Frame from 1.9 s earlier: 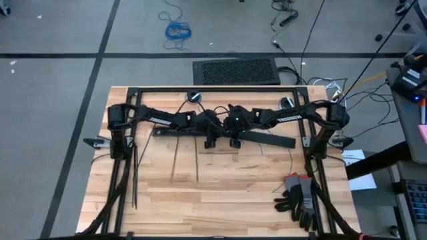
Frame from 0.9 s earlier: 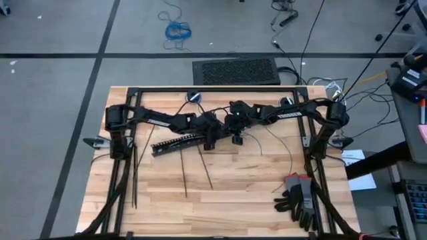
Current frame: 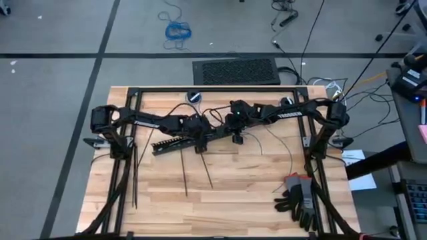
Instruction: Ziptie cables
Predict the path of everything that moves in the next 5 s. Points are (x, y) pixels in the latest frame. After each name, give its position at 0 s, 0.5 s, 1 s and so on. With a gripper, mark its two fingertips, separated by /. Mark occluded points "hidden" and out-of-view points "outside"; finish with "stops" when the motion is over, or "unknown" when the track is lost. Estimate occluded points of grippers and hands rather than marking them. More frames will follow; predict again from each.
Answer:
black slotted cable duct: (210, 135) (209, 135) (214, 132) (215, 131) (217, 131) stops
black duct cover strip: (235, 127) (235, 127) (237, 128) (238, 128) (240, 128) stops
black zip tie: (183, 171) (182, 169) (184, 166) (184, 164) (185, 163) stops
left gripper: (204, 142)/(203, 130) (204, 140)/(203, 131) (207, 138)/(207, 129) (208, 137)/(208, 128) stops

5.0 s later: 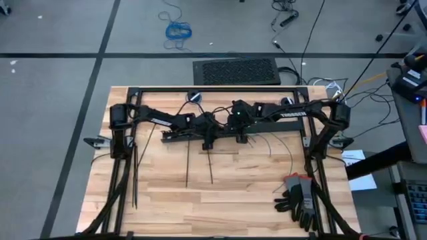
black duct cover strip: (244, 129) (243, 128) (242, 127) (242, 126) (243, 128) (243, 128) (240, 129) (238, 129) stops
black zip tie: (187, 162) (187, 163) (187, 163) (189, 164) (185, 162) (185, 162) (183, 162) (183, 164) (181, 165) stops
black zip tie: (209, 159) (209, 160) (209, 160) (211, 160) (207, 159) (207, 159) (205, 159) (204, 161) stops
right gripper: (239, 134)/(238, 123) (237, 133)/(236, 123) (235, 132)/(234, 123) (235, 132)/(234, 123) (235, 133)/(234, 123) (235, 133)/(234, 123) (232, 133)/(232, 124) (231, 134)/(230, 125) (229, 135)/(228, 125) stops

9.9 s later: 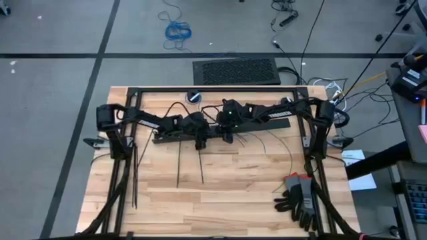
black zip tie: (179, 163) (177, 160) (175, 156) (171, 151) (170, 150) (172, 155) (172, 156) (173, 157) (176, 159) (180, 162) (182, 163)
black zip tie: (200, 159) (198, 158) (196, 156) (191, 153) (190, 154) (192, 158) (193, 158) (194, 158) (197, 159) (201, 160) (203, 160)

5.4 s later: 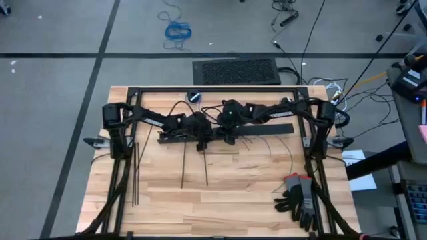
black duct cover strip: (234, 131) (234, 131) (230, 131) (229, 131) (229, 131) (228, 131) (225, 131) stops
left gripper: (206, 138)/(206, 129) (206, 138)/(206, 129) (206, 138)/(206, 129) (206, 138)/(206, 129) (206, 138)/(206, 129) (206, 138)/(206, 129) (206, 138)/(206, 129) (206, 138)/(206, 129) (199, 137)/(198, 125) (192, 139)/(192, 125) (191, 140)/(190, 129)

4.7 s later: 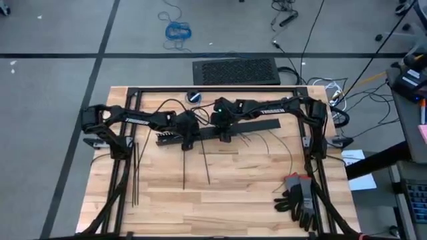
black zip tie: (183, 164) (185, 163) (186, 163) (189, 165) (190, 166) stops
black zip tie: (206, 161) (206, 160) (208, 160) (210, 160) (212, 160) stops
right gripper: (222, 134)/(221, 125) (223, 134)/(222, 125) (220, 135)/(220, 125) (219, 135)/(217, 125) (220, 134)/(219, 125) (216, 135)/(215, 126) stops

